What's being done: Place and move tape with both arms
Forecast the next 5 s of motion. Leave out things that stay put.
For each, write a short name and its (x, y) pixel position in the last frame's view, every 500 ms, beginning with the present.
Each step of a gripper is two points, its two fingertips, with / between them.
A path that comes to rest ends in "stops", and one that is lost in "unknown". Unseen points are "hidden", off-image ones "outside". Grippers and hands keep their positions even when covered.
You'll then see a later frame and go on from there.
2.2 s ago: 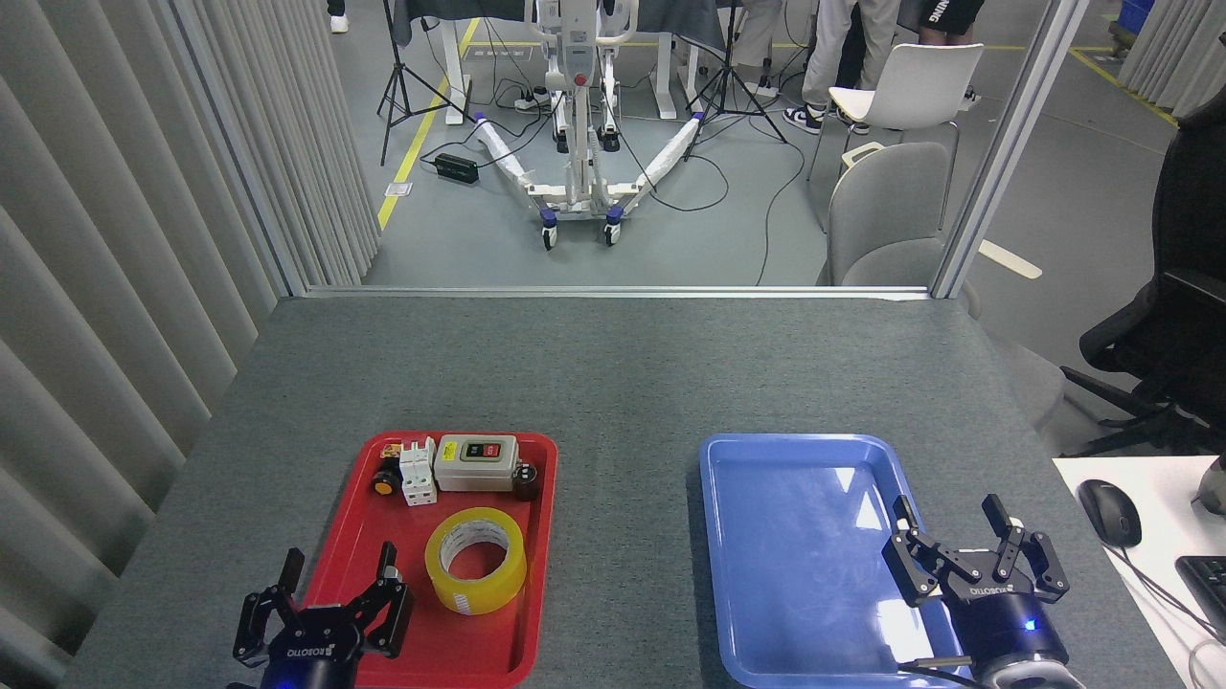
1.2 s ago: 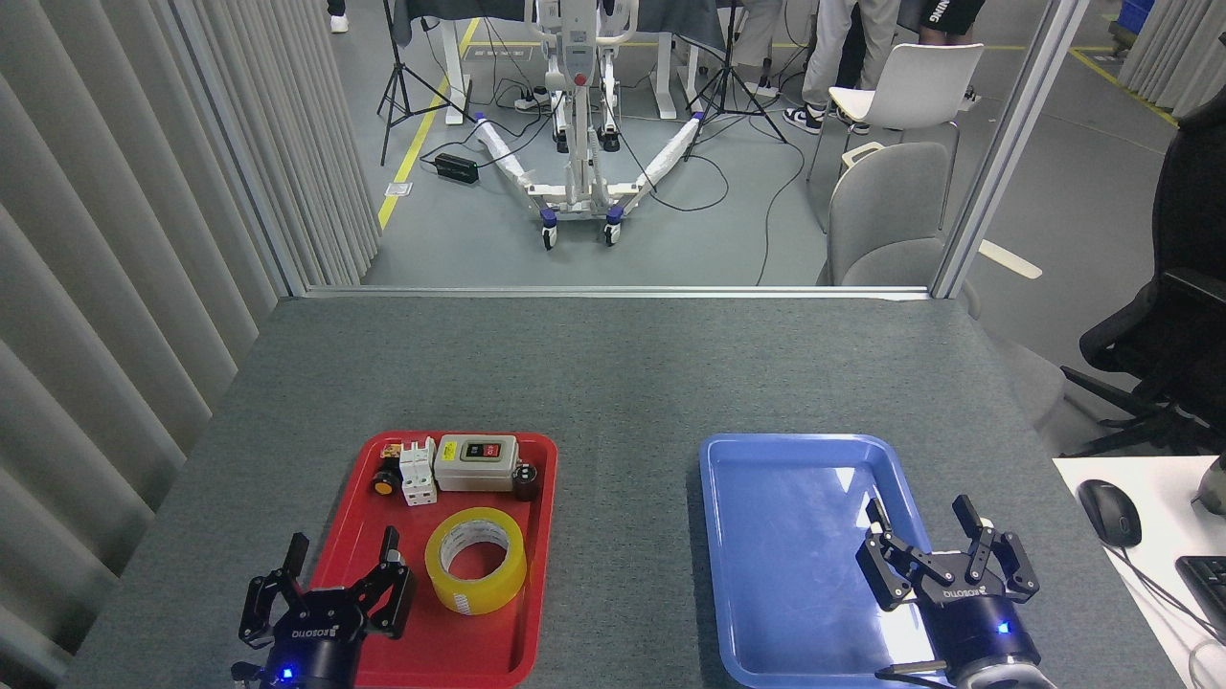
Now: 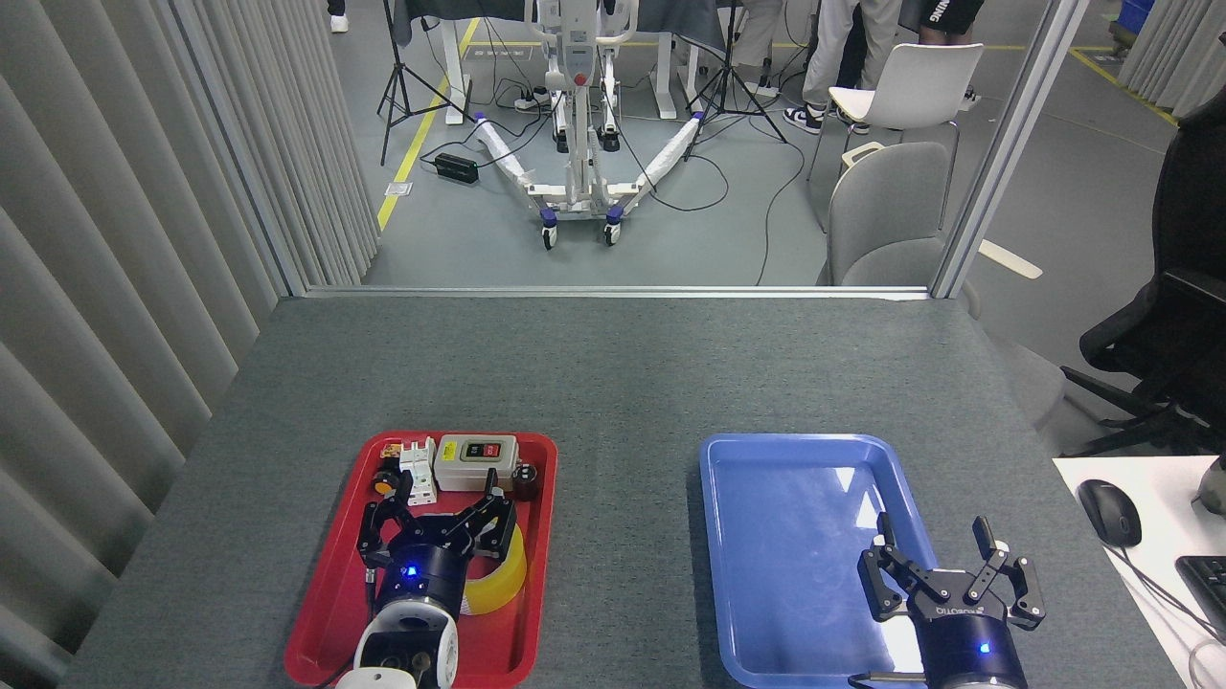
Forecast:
yellow tape roll: (475, 561) (475, 561) (475, 561) (475, 561) (475, 561) (475, 561) (473, 557) (466, 549) (485, 537) (549, 516) (574, 544)
robot's left gripper: (415, 468)/(492, 467) (418, 524)/(492, 514) (417, 543)/(490, 524) (394, 558)/(468, 540) (408, 562)/(478, 538) (405, 571)/(475, 547) (416, 564)/(456, 551) (434, 555)/(438, 553) (410, 540)/(410, 540) (537, 532)/(537, 532) (581, 555)/(581, 555)
robot's right gripper: (972, 520)/(883, 517) (964, 527)/(875, 526) (949, 531)/(861, 530) (928, 529)/(842, 535) (923, 527)/(837, 531) (914, 529)/(829, 534) (915, 529)/(830, 533) (914, 530)/(829, 534) (910, 531)/(825, 533) (911, 528)/(826, 533) (911, 526)/(838, 537)

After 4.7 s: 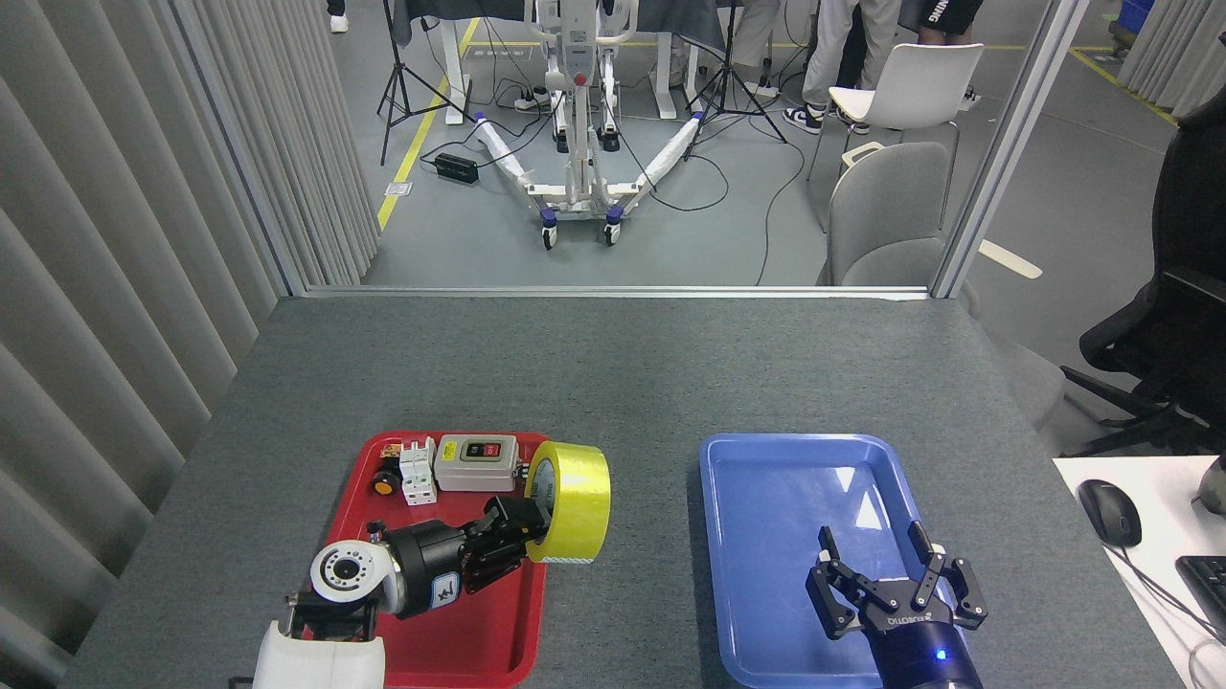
yellow tape roll: (567, 501) (578, 568) (563, 619) (558, 628) (556, 633) (550, 638) (545, 641) stops
robot's left gripper: (563, 519)/(563, 519) (585, 578)/(585, 578) (585, 630)/(585, 630) (582, 638)/(582, 638) (578, 645)/(578, 645) (571, 649)/(571, 649) (566, 651)/(566, 651) (564, 651)/(564, 651) (563, 650)/(563, 650) (551, 655)/(550, 636) (536, 648)/(533, 629)
robot's right gripper: (906, 526)/(824, 533) (882, 528)/(818, 561) (799, 566)/(765, 645) (747, 564)/(727, 642) (674, 576)/(654, 649) (607, 567)/(586, 629) (559, 570)/(545, 609) (545, 591)/(533, 623) (544, 597)/(536, 619) stops

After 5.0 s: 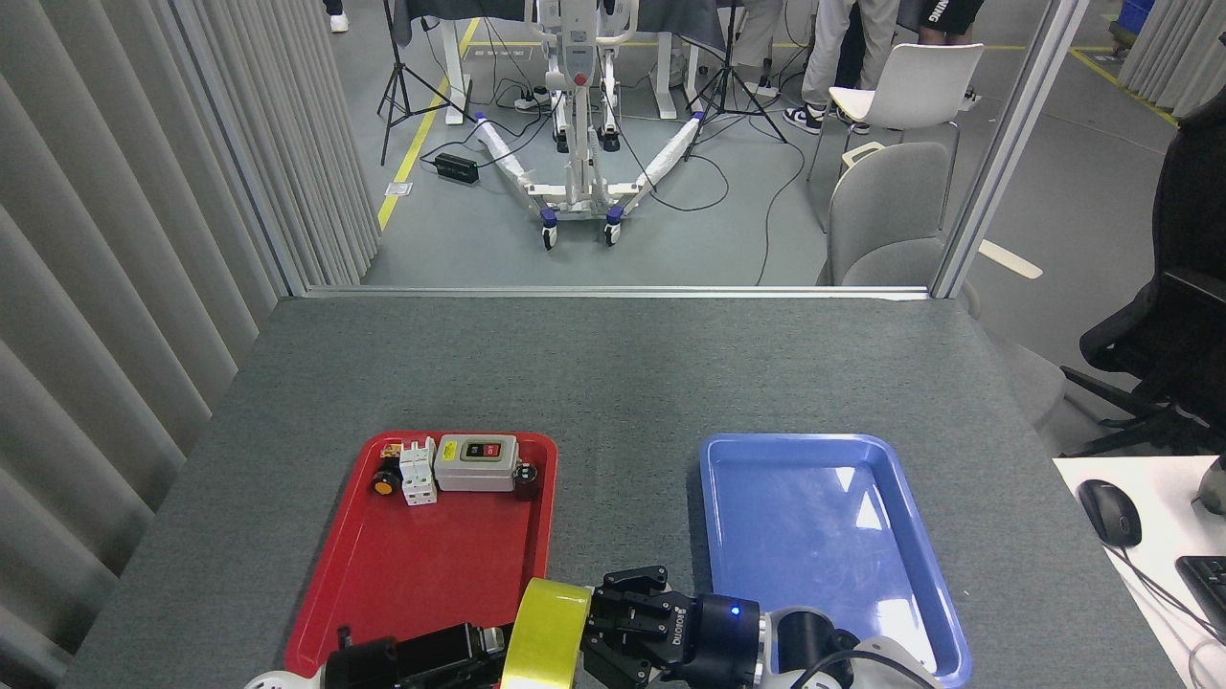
yellow tape roll: (544, 651) (642, 601) (761, 533) (831, 500) (832, 513) (815, 535) (810, 547) stops
robot's left gripper: (536, 648)/(533, 629) (494, 598)/(493, 576) (394, 519)/(449, 504) (362, 501)/(443, 489) (362, 501)/(443, 504) (415, 524)/(494, 543) (417, 506)/(497, 521) (416, 502)/(496, 517) (407, 505)/(487, 518) (397, 508)/(477, 517) (373, 514)/(455, 522)
robot's right gripper: (548, 603)/(540, 626) (640, 555)/(631, 572) (786, 489)/(774, 498) (870, 490)/(852, 489) (882, 525)/(862, 520) (855, 547)/(833, 542) (862, 550)/(826, 541) (870, 511)/(810, 500) (949, 464)/(869, 466) (954, 510)/(872, 518) (955, 519)/(873, 526)

